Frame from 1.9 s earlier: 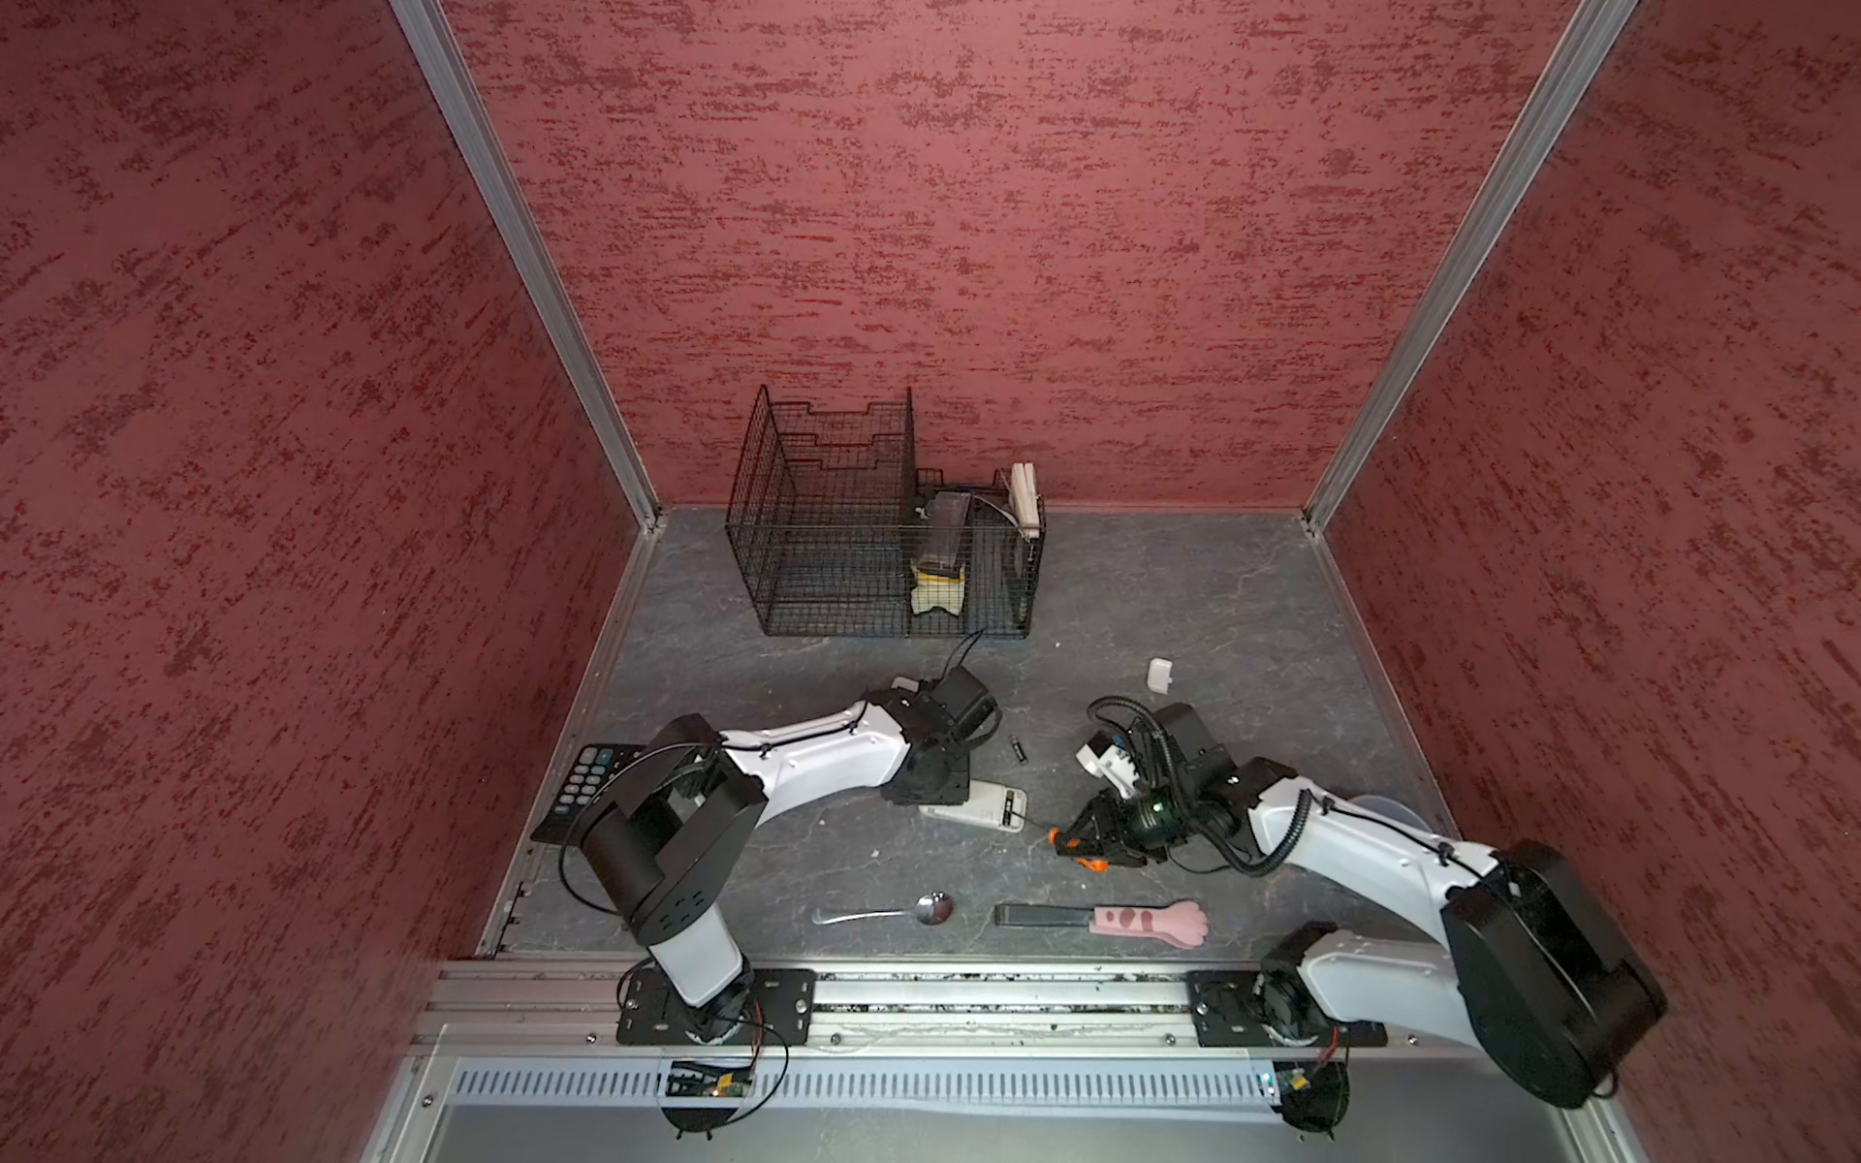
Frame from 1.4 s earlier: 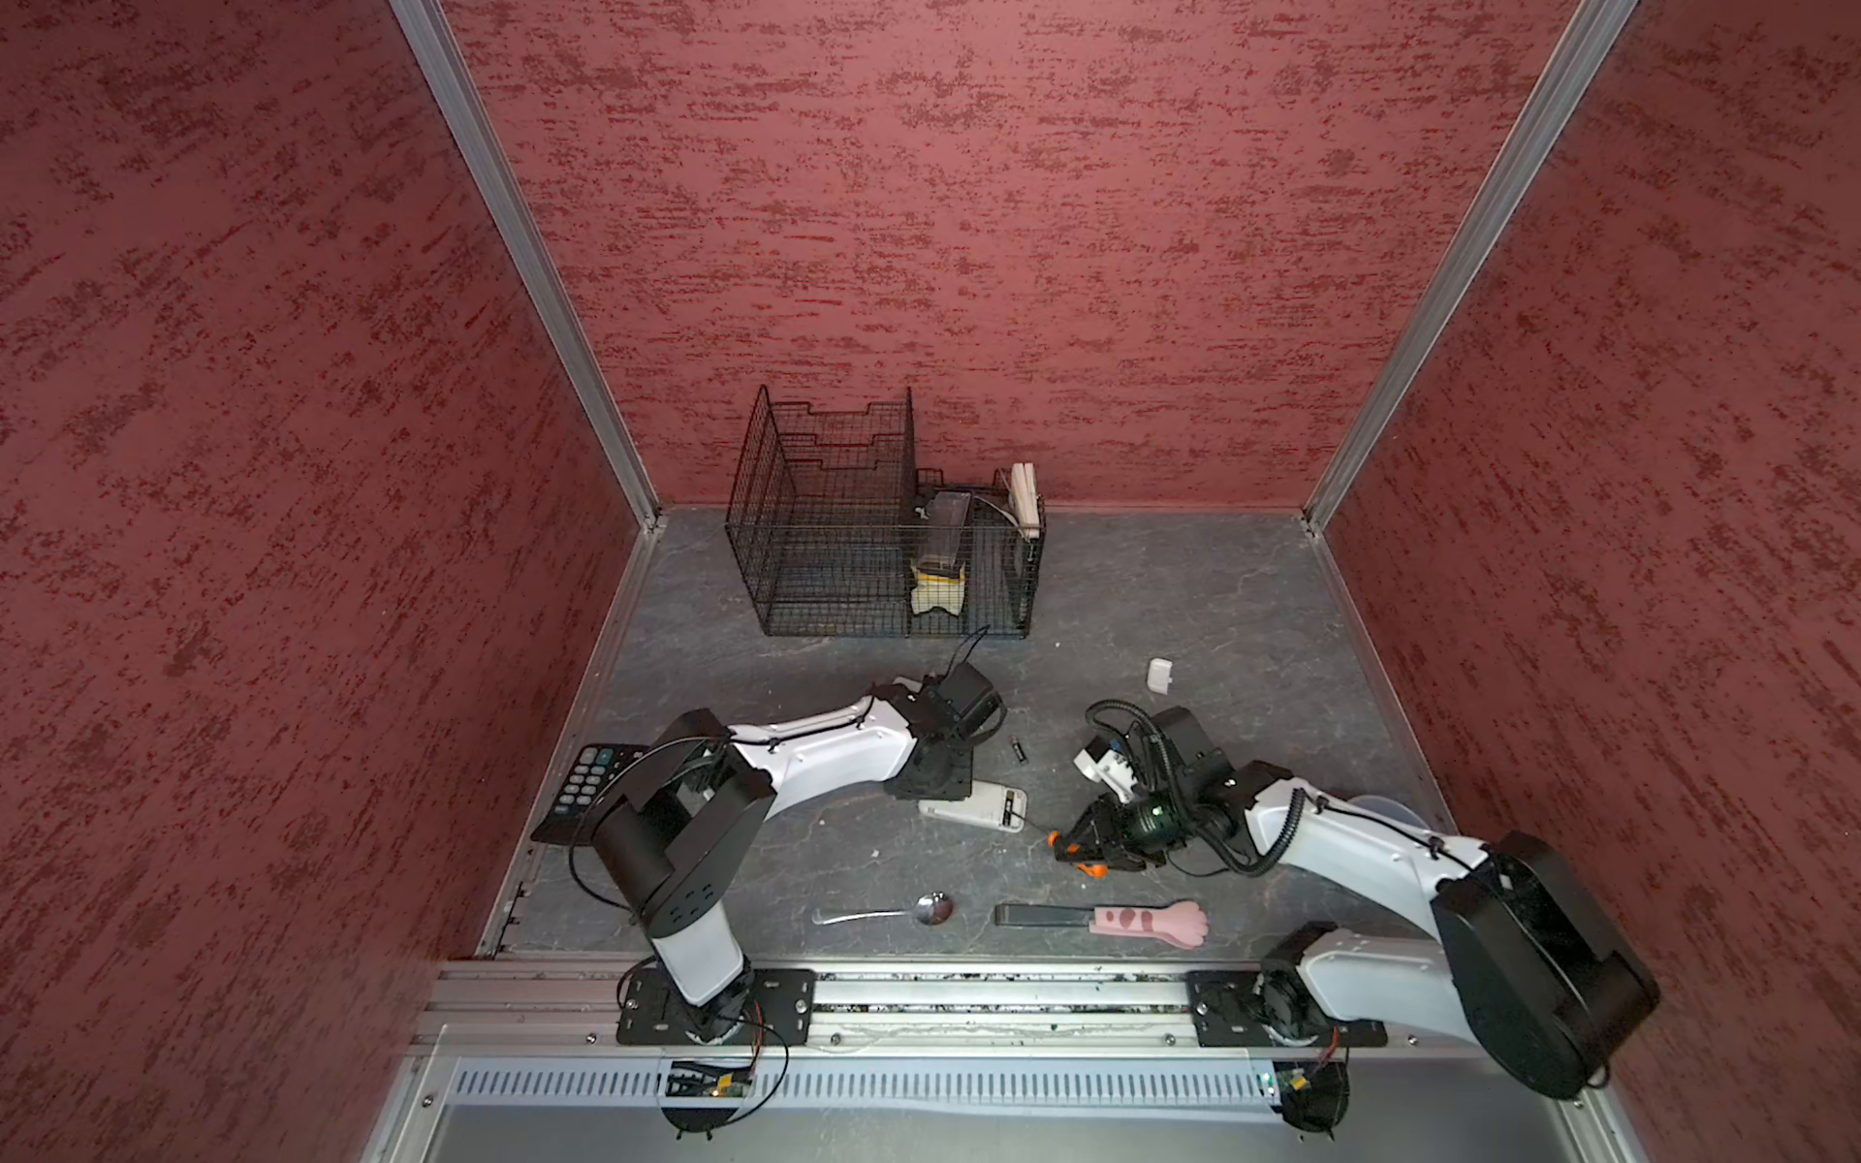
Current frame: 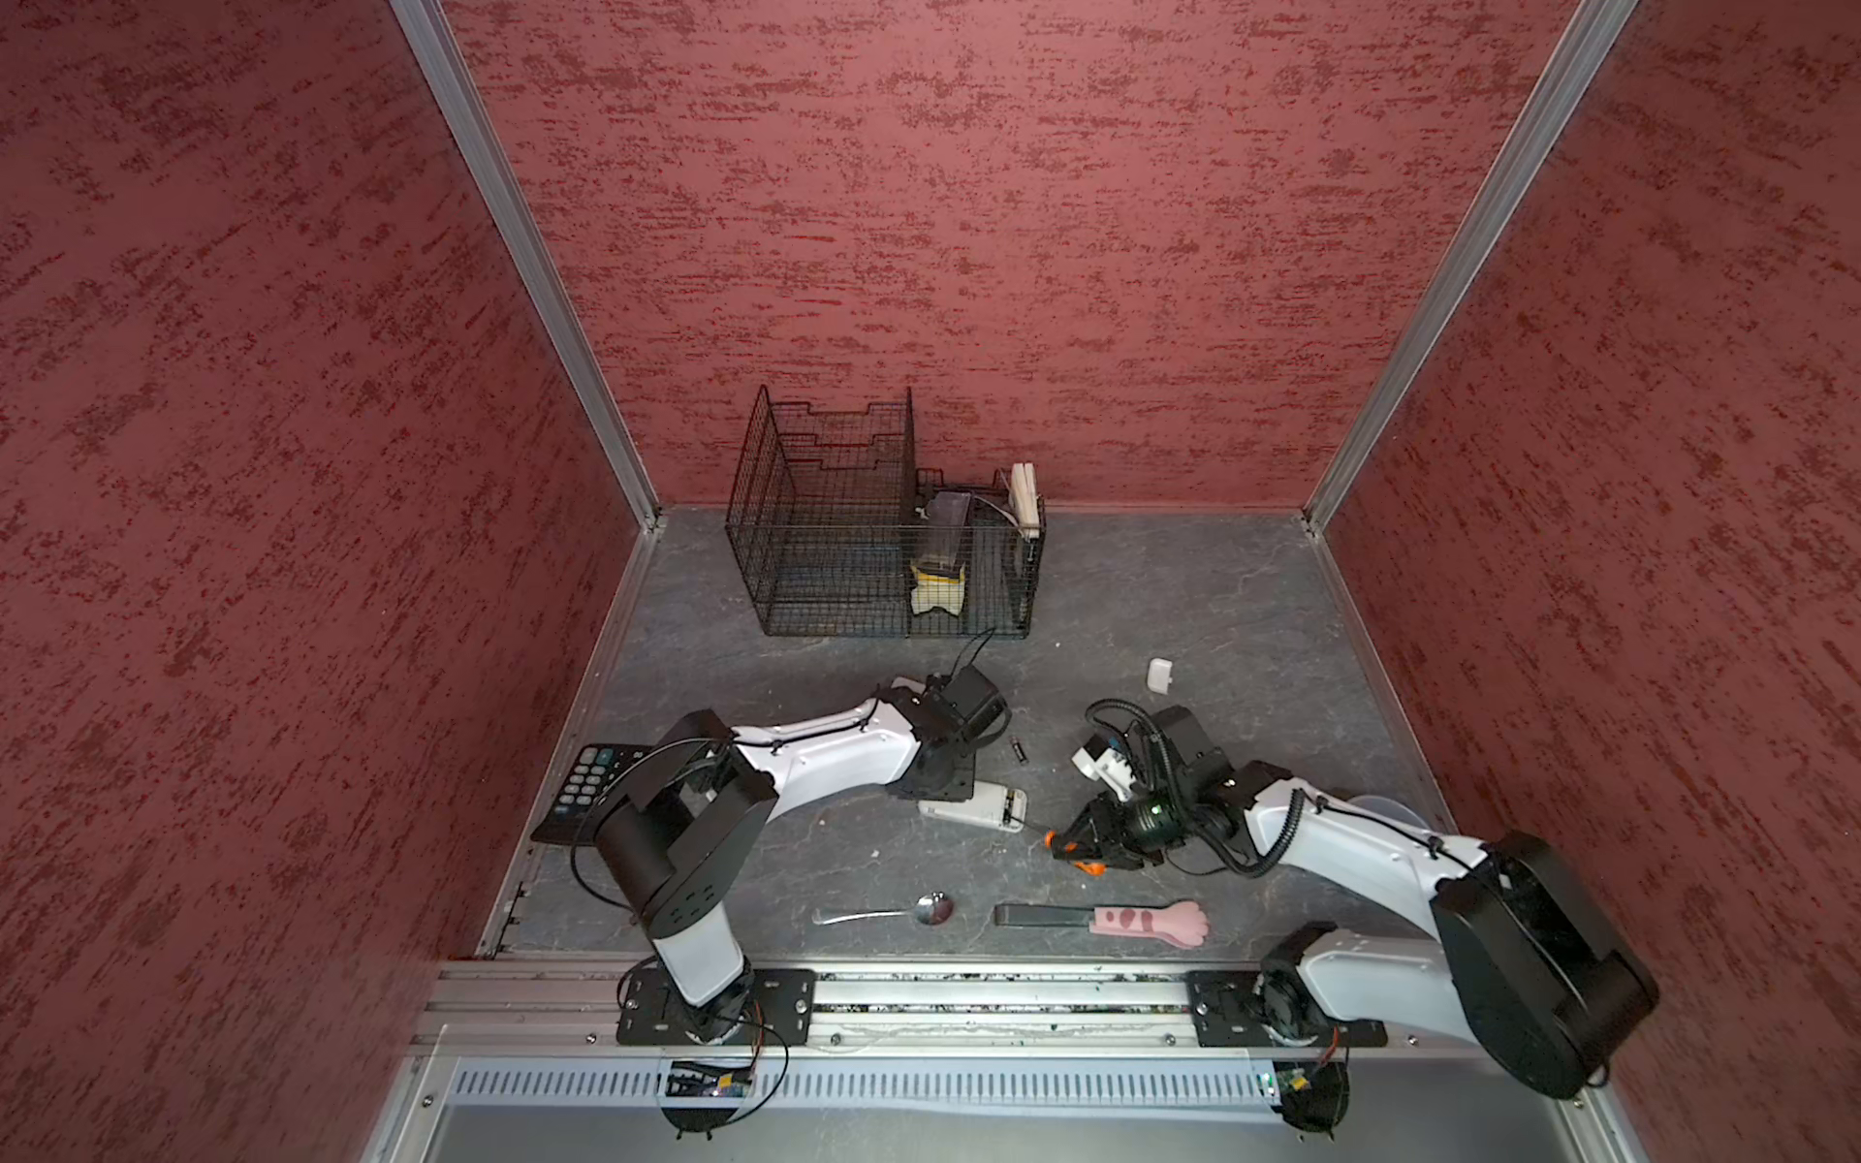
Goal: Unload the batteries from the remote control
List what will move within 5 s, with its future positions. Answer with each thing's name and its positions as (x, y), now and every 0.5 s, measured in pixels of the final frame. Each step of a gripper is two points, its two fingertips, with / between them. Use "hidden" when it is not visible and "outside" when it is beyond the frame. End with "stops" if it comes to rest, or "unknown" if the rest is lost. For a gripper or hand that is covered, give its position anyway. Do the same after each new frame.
orange-handled screwdriver: (1061, 843) (1061, 839) (1061, 830) (1059, 820) (1058, 811) (1058, 800) (1061, 784) (1076, 763) (1129, 750) (1154, 751) (1155, 760)
small black battery: (1009, 808) (1009, 808) (1009, 807) (1007, 801) (1006, 800) (1007, 791) (1013, 769) stops
robot's left gripper: (926, 784)/(954, 786) (926, 784)/(954, 786) (926, 783)/(954, 786) (927, 784)/(954, 786) (927, 783)/(954, 786) (927, 783)/(953, 786) (927, 783)/(953, 786) (918, 783)/(954, 786) (913, 769)/(953, 770) (911, 747)/(953, 747) (910, 743)/(952, 742)
robot's right gripper: (1053, 855)/(1064, 858) (1052, 848)/(1063, 852) (1056, 831)/(1067, 836) (1058, 815)/(1069, 820) (1060, 801)/(1071, 806) (1061, 793)/(1072, 797) (1061, 777)/(1072, 781) (1069, 767)/(1080, 771) (1130, 741)/(1145, 747) (1153, 759)/(1169, 766) (1148, 781)/(1164, 788)

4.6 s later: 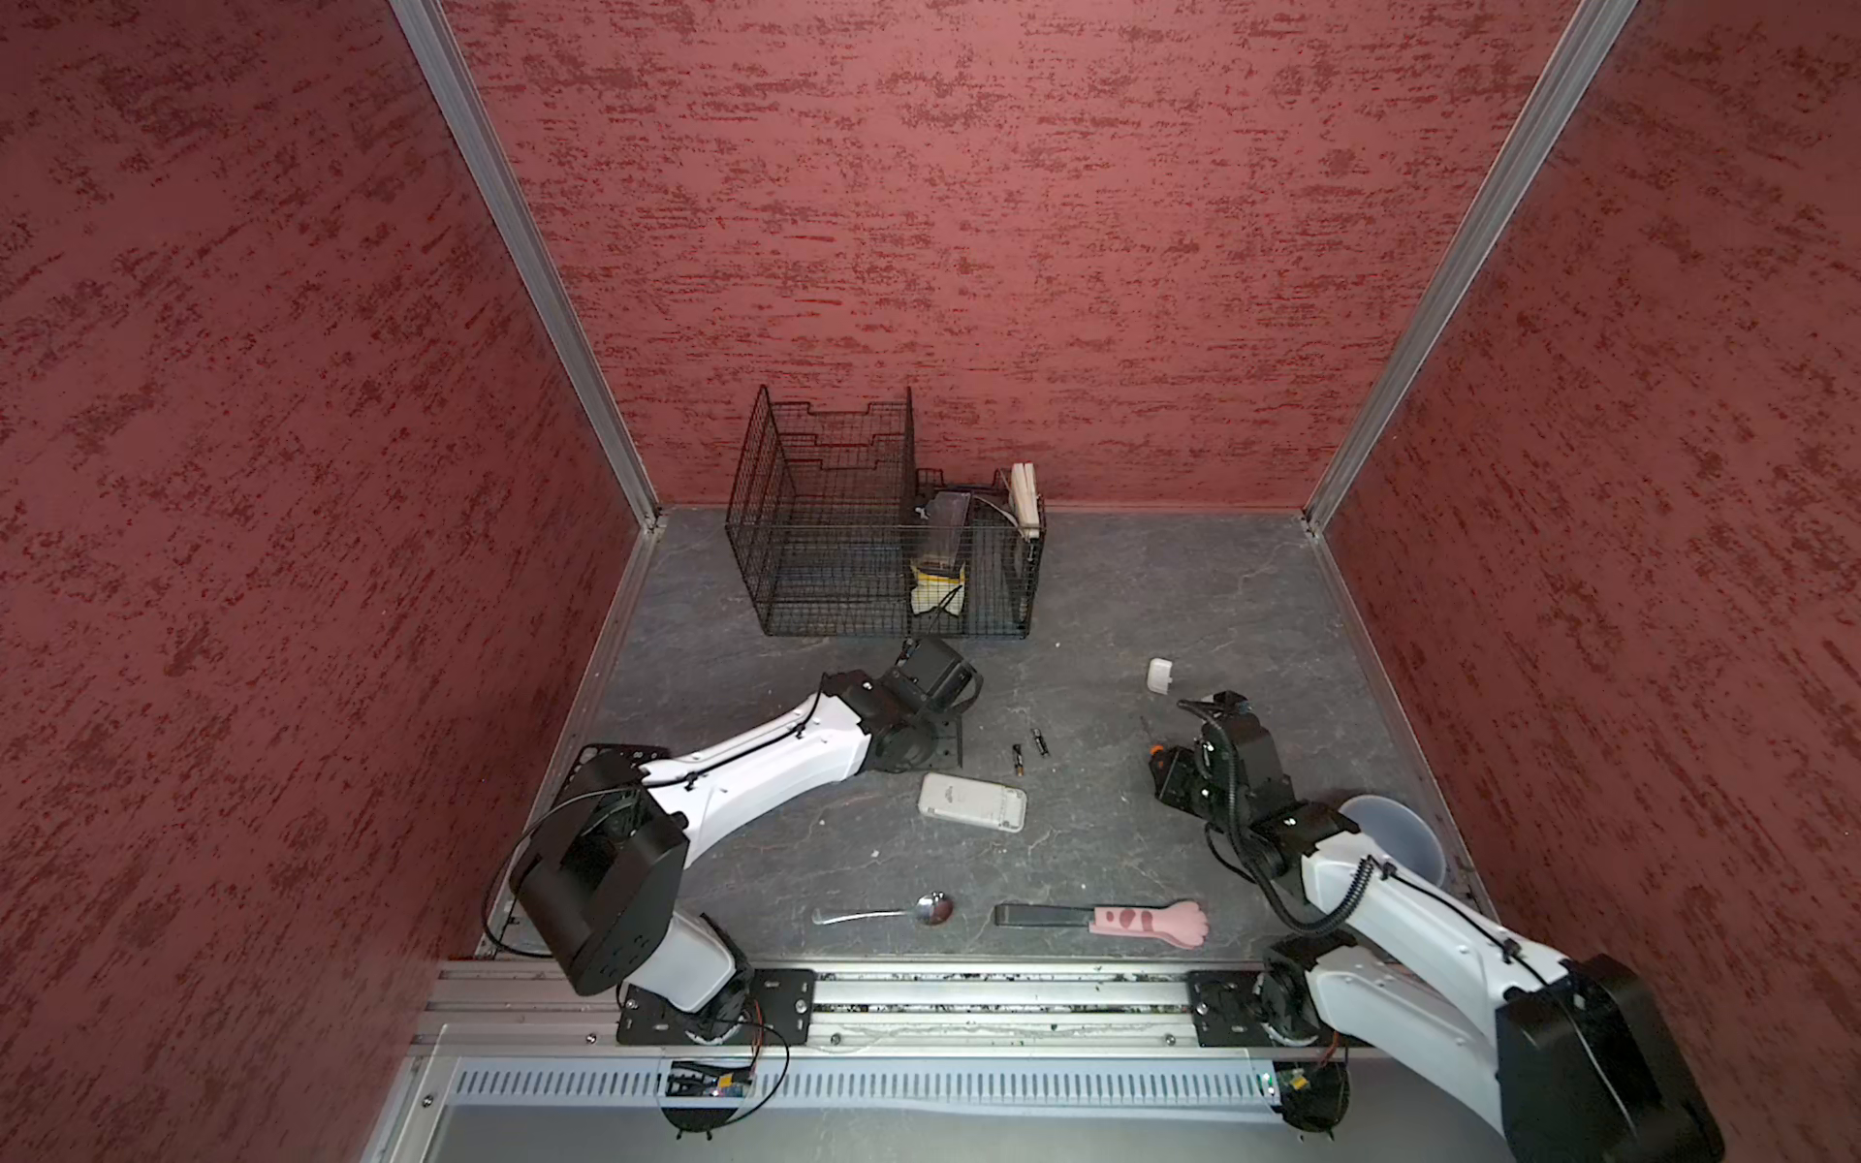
white remote control: (974, 802) (974, 802) (974, 802) (974, 802) (974, 802) (974, 802) (972, 802) (970, 780) (969, 745) (968, 727) (968, 727)
robot's left gripper: (911, 747)/(953, 746) (909, 742)/(951, 742) (902, 736)/(945, 734) (888, 735)/(934, 731) (868, 735)/(912, 727) (850, 712)/(893, 700) (839, 708)/(882, 694) (839, 712)/(883, 698) (842, 722)/(889, 708) (871, 704)/(920, 702) (882, 703)/(931, 710)
robot's right gripper: (1153, 761)/(1169, 767) (1146, 780)/(1162, 786) (1142, 779)/(1164, 787) (1141, 775)/(1172, 785) (1107, 753)/(1116, 755) (978, 821)/(980, 820) (941, 837)/(943, 837) (969, 813)/(970, 813) (977, 758)/(978, 758) (978, 749)/(985, 750) (993, 727)/(1005, 729)

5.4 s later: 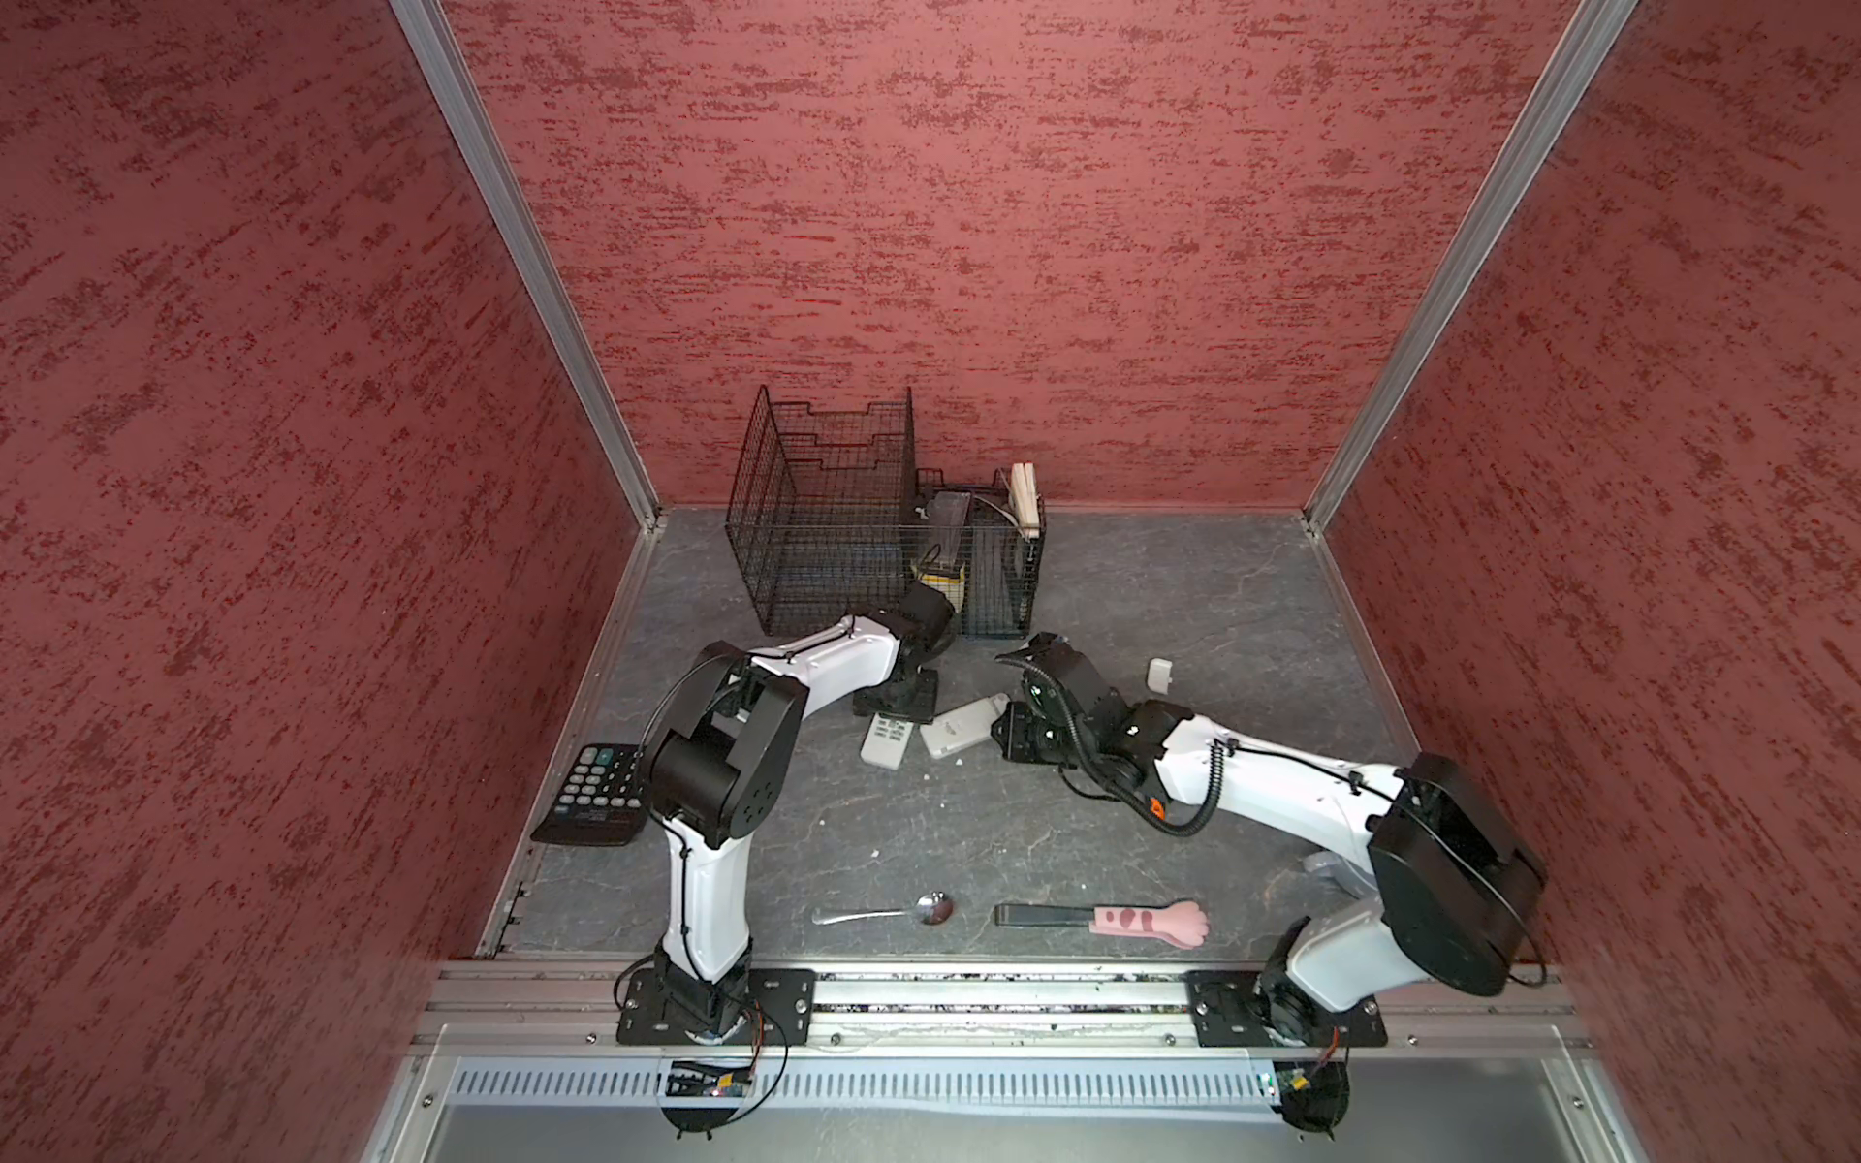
white remote control with display: (896, 724) (878, 739) (898, 721) (911, 711) (920, 705) (926, 701) (936, 718) (931, 725) (925, 727) (917, 726) (907, 727)
robot's left gripper: (878, 708)/(917, 714) (863, 723)/(898, 724) (883, 706)/(917, 695) (901, 699)/(933, 684) (906, 695)/(937, 680) (908, 685)/(938, 669) (876, 648)/(916, 621) (878, 729)/(915, 692) (891, 743)/(920, 712) (890, 733)/(909, 710) (890, 728)/(899, 717)
robot's right gripper: (995, 727)/(1007, 729) (995, 743)/(1012, 744) (942, 748)/(963, 747) (925, 739)/(946, 738) (914, 730)/(930, 730) (920, 722)/(929, 722) (940, 748)/(950, 744) (959, 758)/(967, 749) (952, 759)/(960, 748) (936, 754)/(944, 743) (931, 754)/(939, 743)

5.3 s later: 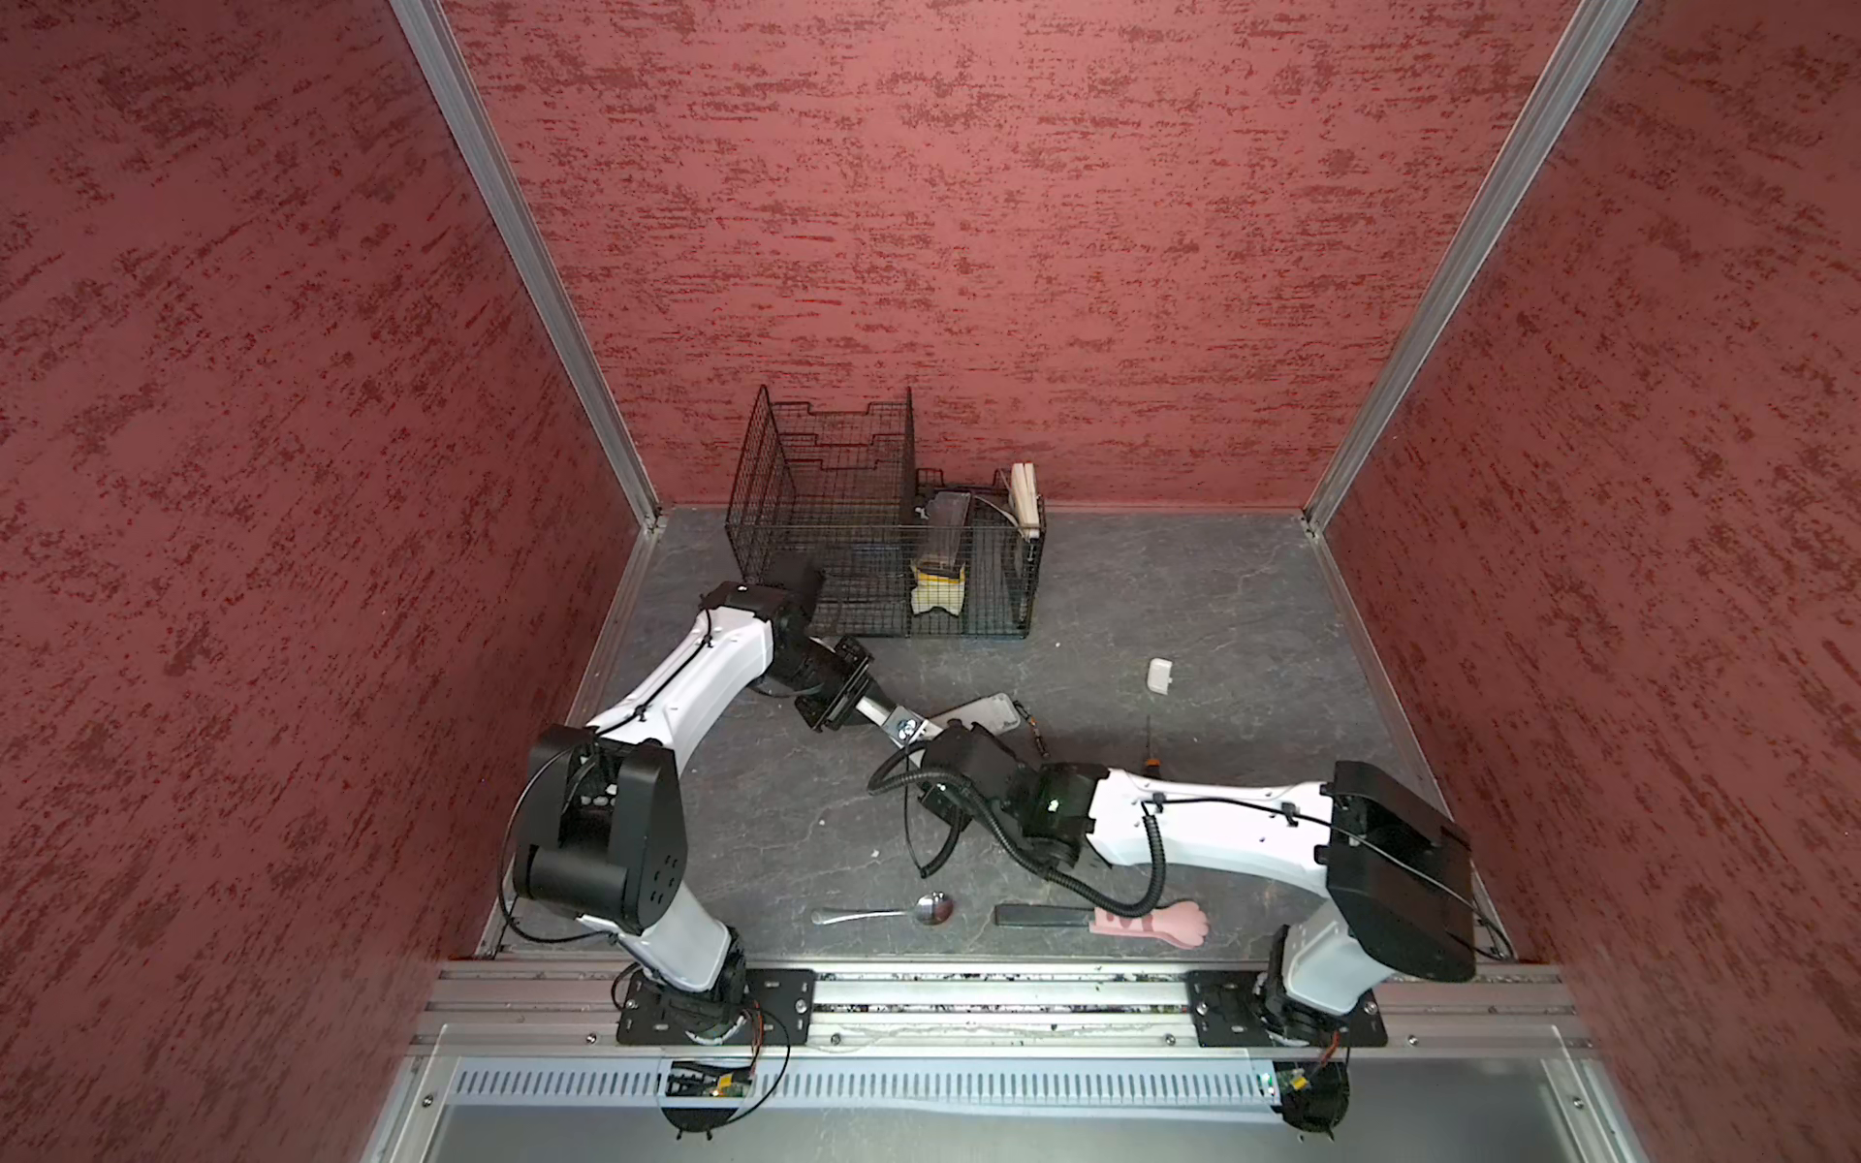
white remote control with display: (901, 724) (896, 683) (916, 672) (934, 661) stops
white battery cover: hidden (933, 695) (957, 677) (975, 667) stops
robot's left gripper: (886, 718)/(893, 708) (874, 663)/(879, 653) (901, 651)/(903, 644) (919, 639)/(920, 634) stops
robot's right gripper: (925, 759)/(943, 734) (944, 754)/(978, 727) (1011, 661)/(1040, 665) (976, 664)/(1000, 671) (962, 658)/(985, 666) (966, 654)/(982, 661) (973, 651)/(991, 659) stops

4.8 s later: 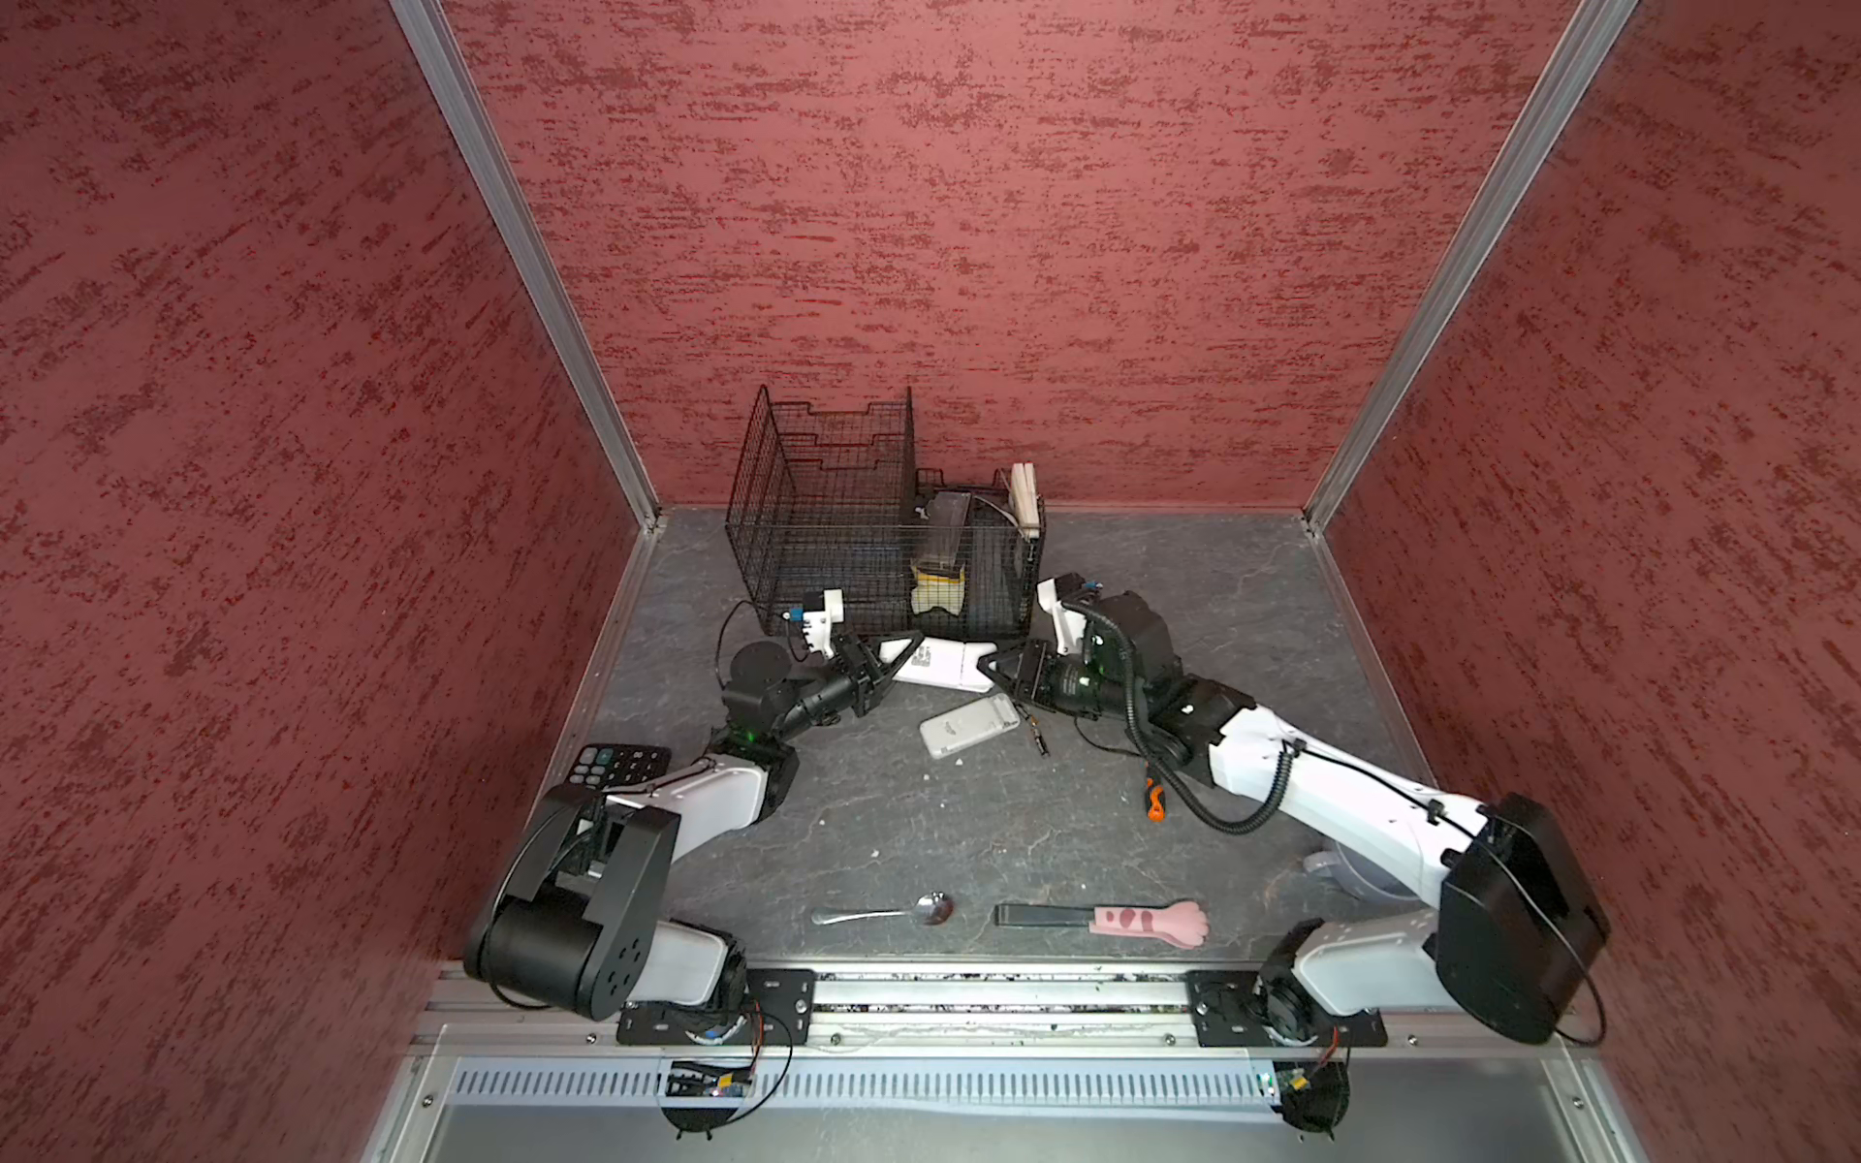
white remote control with display: (939, 663) (937, 663) (935, 665) (933, 666) (933, 666) (933, 668) (929, 713) (918, 766) (916, 795) stops
white battery cover: (980, 666) (980, 666) (976, 659) (974, 649) (974, 641) (994, 635) (1054, 652) hidden hidden (1088, 680) (1088, 680)
robot's left gripper: (920, 641)/(921, 636) (921, 643)/(922, 638) (918, 643)/(919, 638) (917, 643)/(918, 638) (917, 642)/(918, 637) (919, 645)/(919, 639) (912, 685)/(914, 680) (904, 742)/(908, 737) (902, 776)/(907, 770) stops
robot's right gripper: (980, 661)/(993, 666) (978, 662)/(989, 667) (974, 654)/(979, 657) (973, 651)/(975, 652) (974, 644)/(976, 645) (986, 632)/(988, 633) (1059, 639)/(1063, 640) (1078, 671)/(1082, 671) (1084, 673)/(1089, 674) (1080, 669)/(1103, 672) (1083, 650)/(1107, 654)

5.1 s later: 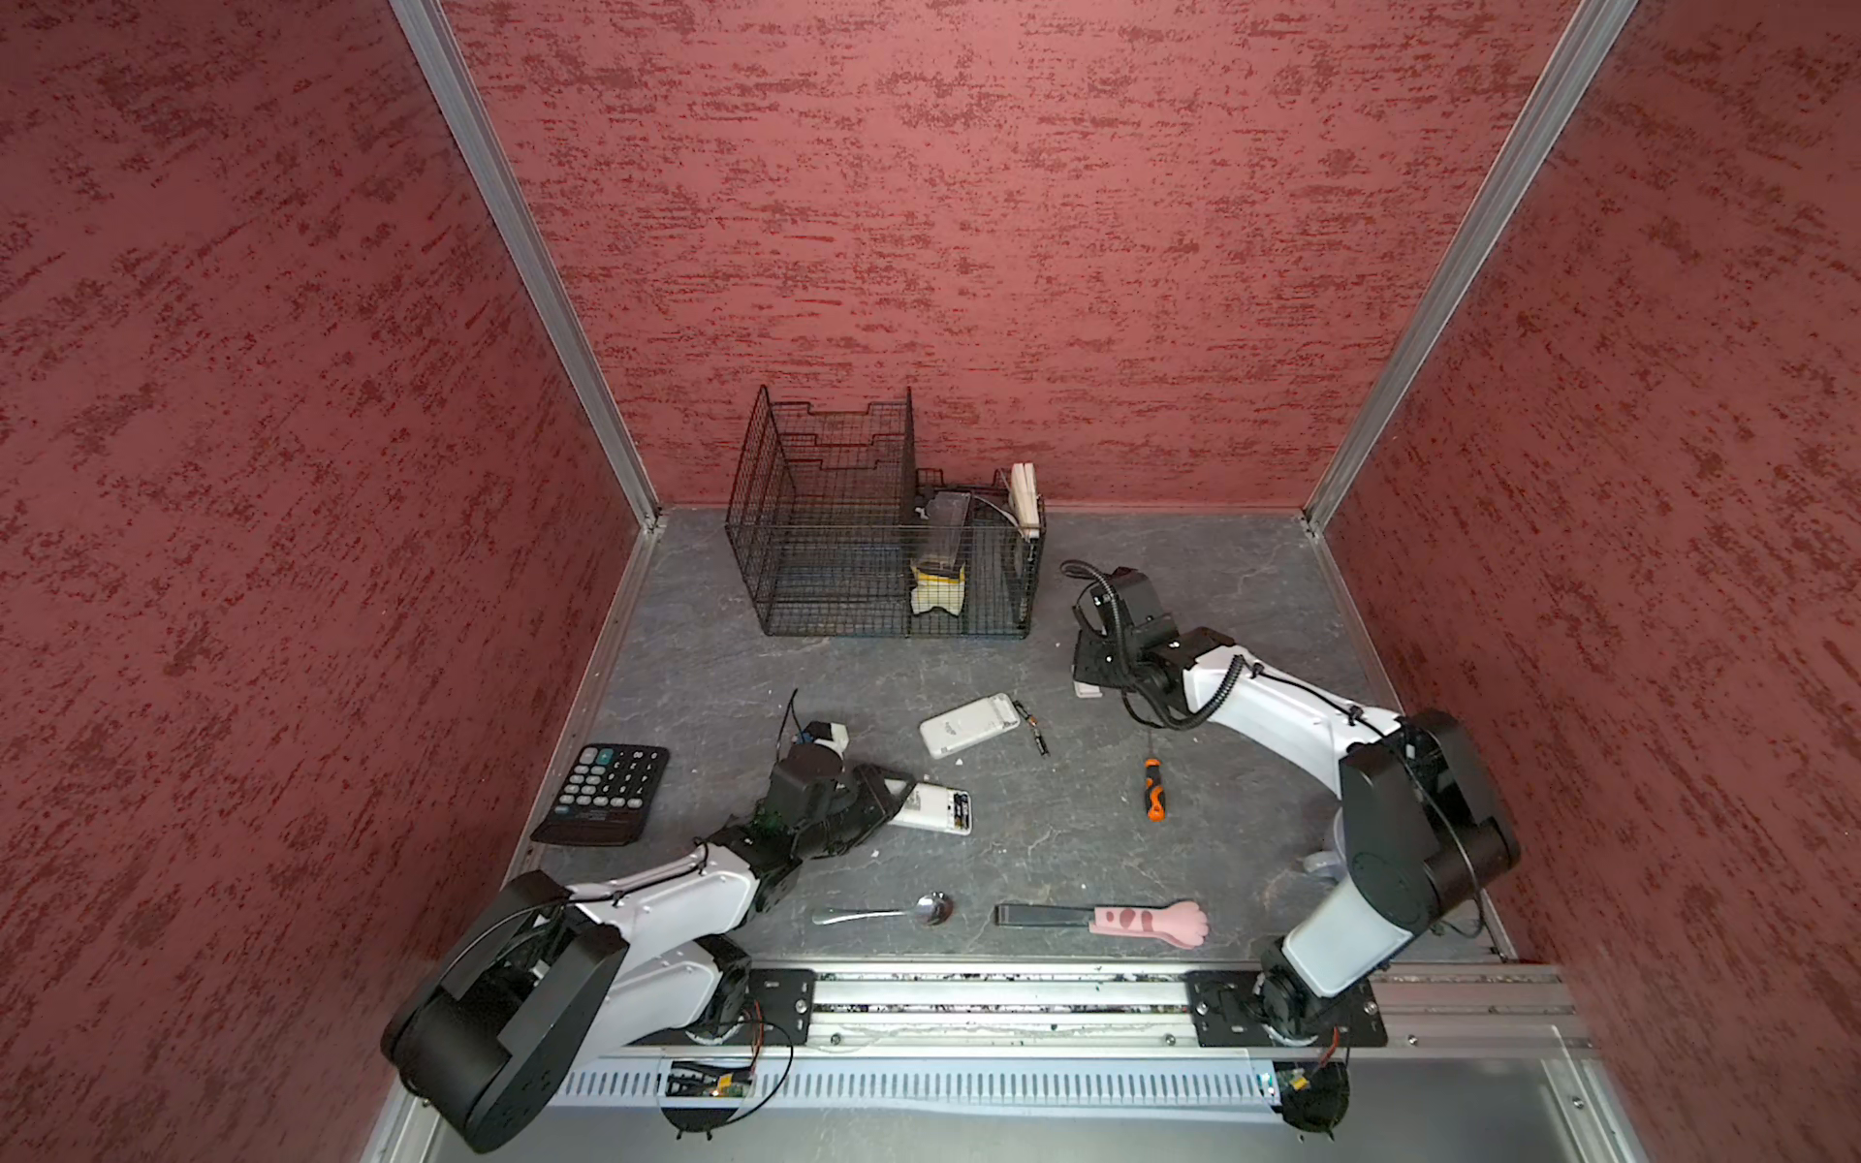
robot's left gripper: (900, 794)/(915, 781) (884, 818)/(908, 800) (890, 843)/(920, 825) (862, 866)/(898, 848) (856, 807)/(883, 792) (858, 795)/(886, 780) (849, 786)/(875, 770) (846, 777)/(873, 759) (862, 732)/(889, 714) (867, 717)/(894, 699) (872, 715)/(898, 697)
robot's right gripper: (1082, 654)/(1106, 658) (1087, 658)/(1110, 664) (1072, 685)/(1097, 690) (1030, 747)/(1033, 747) (997, 833)/(998, 832) (985, 853)/(987, 853) (980, 833)/(982, 833) (1002, 802)/(1027, 802) (1116, 773)/(1152, 782) (1132, 786)/(1167, 795) (1138, 801)/(1157, 805)

